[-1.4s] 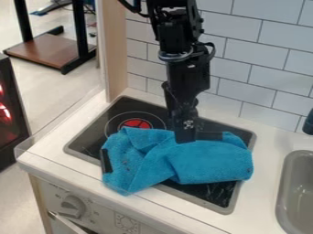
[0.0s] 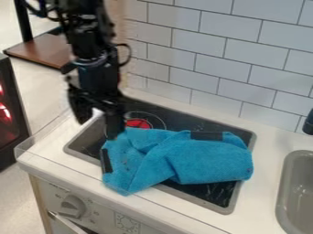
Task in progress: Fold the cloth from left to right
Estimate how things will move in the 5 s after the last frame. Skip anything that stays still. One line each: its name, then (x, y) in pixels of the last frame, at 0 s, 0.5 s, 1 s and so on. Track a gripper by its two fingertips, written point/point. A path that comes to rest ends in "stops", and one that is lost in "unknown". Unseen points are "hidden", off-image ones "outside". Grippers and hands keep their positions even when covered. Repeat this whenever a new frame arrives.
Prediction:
blue cloth: (175, 158) (175, 158) (175, 158) (175, 158) (175, 158) (174, 159) (177, 156) (193, 154) (211, 152) (217, 153) (220, 158)
black robot gripper: (82, 124)/(112, 139) (78, 134)/(109, 150) (73, 145)/(105, 161) (83, 152)/(107, 165) (94, 159)/(106, 167) (96, 164)/(103, 169) (105, 146)/(112, 150) (145, 125)/(152, 127) (201, 119)/(207, 121) (231, 142)/(237, 143) (234, 167)/(240, 168)

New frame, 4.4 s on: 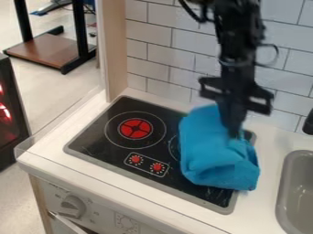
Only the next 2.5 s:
blue cloth: (216, 151) (219, 157) (220, 159) (212, 160) (212, 158) (212, 156)
black robot gripper: (231, 137)/(237, 138) (233, 162)/(240, 163) (230, 164)/(239, 169) (218, 156)/(246, 170) (214, 140)/(246, 156) (211, 127)/(246, 145)

